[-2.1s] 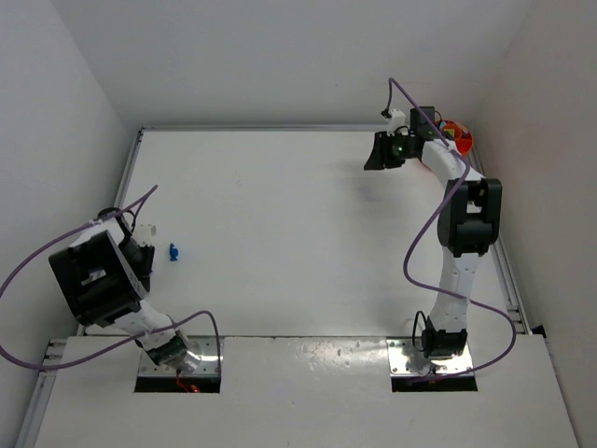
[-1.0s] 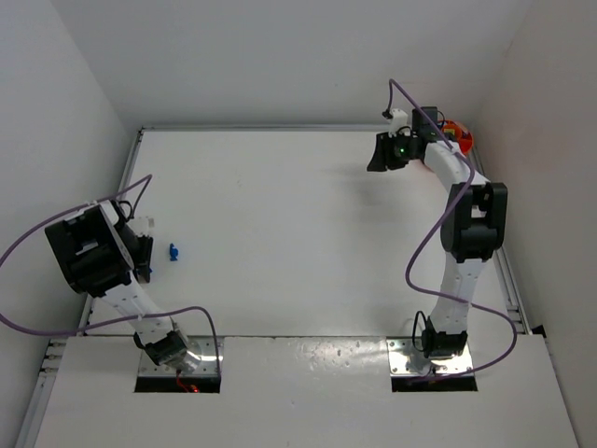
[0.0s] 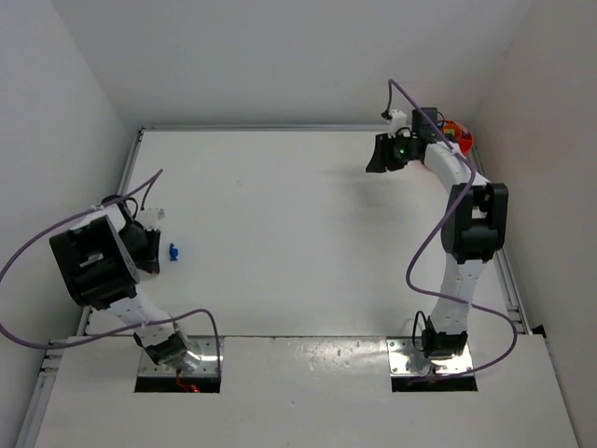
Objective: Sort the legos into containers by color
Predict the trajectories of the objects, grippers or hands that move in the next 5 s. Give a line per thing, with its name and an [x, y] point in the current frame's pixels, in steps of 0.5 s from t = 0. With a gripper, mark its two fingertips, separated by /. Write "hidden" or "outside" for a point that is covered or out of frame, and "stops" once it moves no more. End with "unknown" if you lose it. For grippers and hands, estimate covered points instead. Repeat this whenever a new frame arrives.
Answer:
small orange lego: [154, 273] hidden hidden [251, 192] [267, 179] [277, 178] [278, 180] [278, 180] hidden hidden [314, 172]
robot's left gripper: [154, 271]/[159, 271] [188, 221]/[191, 222] [231, 196]/[233, 198] [251, 196]/[253, 199] [268, 178]/[270, 180] [279, 180]/[280, 183] [280, 181]/[281, 184] [278, 179]/[280, 182] [276, 178]/[278, 181] [260, 177]/[270, 190] [228, 184]/[245, 199]
robot's right gripper: [367, 170]/[375, 168] [334, 180]/[340, 179] [293, 181]/[298, 185] [277, 178]/[282, 186] [277, 173]/[279, 180] [277, 173]/[278, 180] [275, 175]/[276, 181] [273, 177]/[275, 185] [273, 180]/[274, 184] [272, 185]/[272, 186] [309, 170]/[309, 171]

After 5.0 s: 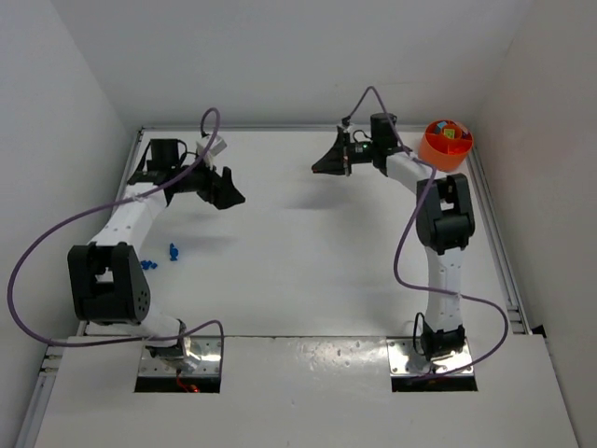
robot's left gripper: [228, 184]/[245, 198] [239, 168]/[260, 182] [229, 154]/[256, 161] [224, 163]/[251, 168] [220, 175]/[248, 180] [220, 169]/[247, 176] [221, 170]/[248, 178] [221, 170]/[248, 178] [188, 180]/[216, 188] [161, 212]/[191, 222] [156, 231]/[185, 239]
robot's right gripper: [313, 169]/[313, 170] [394, 145]/[395, 145] [464, 146]/[465, 147] [463, 146]/[464, 147] [460, 144]/[465, 145] [457, 142]/[464, 143] [456, 140]/[467, 141] [455, 143]/[465, 144] [420, 154]/[448, 155] [395, 175]/[421, 171] [373, 192]/[394, 179]

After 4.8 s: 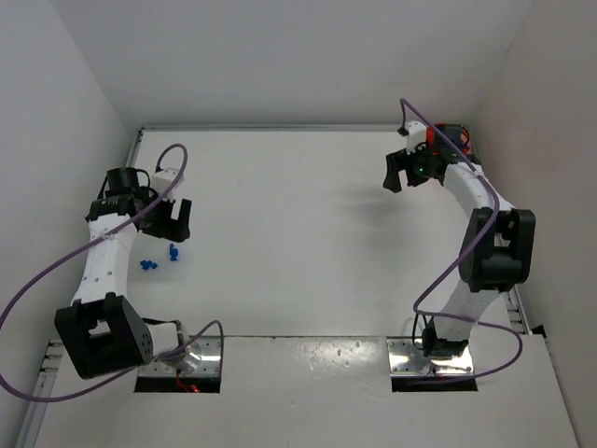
larger blue lego: [173, 252] [173, 252] [173, 252] [173, 252] [175, 252] [182, 245] [220, 200] [257, 197] [265, 195] stops
robot's left gripper: [161, 226]/[189, 234] [152, 227]/[180, 237] [160, 236]/[184, 243] [164, 250]/[183, 253] [171, 250]/[184, 252] [181, 250]/[187, 251] [221, 200]/[225, 199] [259, 197]/[260, 197] [269, 196]/[270, 197] stops
robot's right gripper: [384, 185]/[407, 174] [355, 208]/[371, 191] [347, 210]/[362, 193] [348, 205]/[366, 188] [348, 198]/[366, 182] [346, 197]/[361, 182] [316, 181]/[329, 164] [274, 202]/[280, 173] [268, 219]/[268, 185] [267, 212]/[271, 177] [265, 207]/[269, 179]

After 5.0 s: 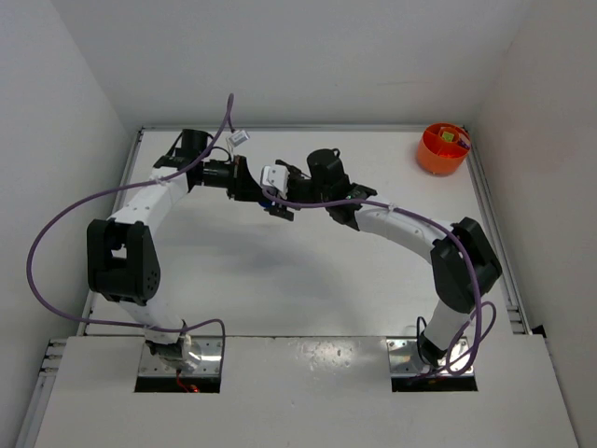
robot's left gripper: [269, 198]/[270, 199] [266, 197]/[267, 198] [259, 198]/[267, 202] [235, 183]/[248, 187] [233, 178]/[248, 181] stops
robot's right gripper: [265, 207]/[268, 179] [263, 205]/[265, 186] [263, 204]/[265, 186] [320, 174]/[329, 158] [380, 133]/[391, 119] [418, 112]/[425, 95] [426, 136]/[429, 120] [436, 138]/[439, 122] [436, 144]/[439, 129] stops

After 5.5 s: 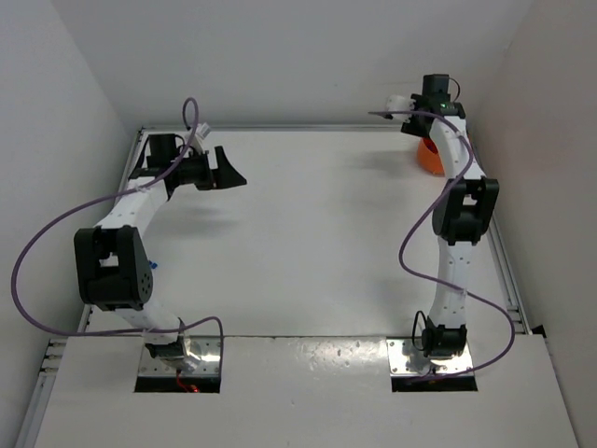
small blue lego: hidden [145, 268] [145, 268] hidden [146, 271] [146, 269] hidden hidden hidden [262, 199] [267, 189]
small blue lego: [154, 266] [154, 266] [154, 266] [154, 266] [154, 265] [153, 263] [155, 259] hidden [168, 250] stops
small blue lego: [149, 263] [149, 263] [149, 263] [149, 263] hidden hidden hidden hidden [161, 252] stops
robot's left gripper: [227, 182]/[246, 181] [163, 207]/[184, 206] [138, 259]/[150, 258] [135, 274]/[148, 272] [142, 271]/[154, 270] [143, 269]/[154, 267] [147, 265]/[153, 264] [183, 248]/[187, 248] [234, 210]/[236, 212] [266, 201]/[268, 204] [269, 190]/[272, 194]
robot's right gripper: [430, 131]/[436, 112] [347, 145]/[358, 134] [304, 163]/[313, 156] [295, 168]/[304, 161] [296, 171]/[306, 163] [300, 177]/[310, 170] [300, 178]/[310, 171] [299, 182]/[307, 176] [285, 180]/[290, 179] [278, 177]/[281, 180] [272, 186]/[276, 191]

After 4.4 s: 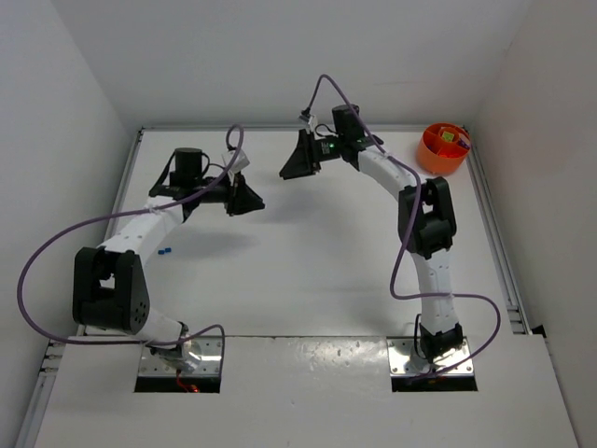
small blue lego: [261, 202] [267, 190] hidden hidden hidden [291, 184] hidden hidden hidden hidden hidden
robot's left gripper: [263, 201]/[264, 205] [268, 190]/[270, 194] [273, 190]/[275, 195] [272, 186]/[274, 190] [273, 180]/[280, 190] [244, 178]/[265, 202] [228, 193]/[253, 208] [224, 182]/[251, 194] [222, 179]/[251, 190] stops
robot's right gripper: [280, 175]/[283, 178] [274, 185]/[277, 190] [271, 189]/[273, 194] [267, 187]/[268, 191] [270, 189]/[271, 191] [282, 187]/[282, 189] [329, 152]/[332, 153] [418, 117]/[423, 117] [426, 136]/[430, 135] [431, 132]/[436, 131] [430, 136]/[440, 134]

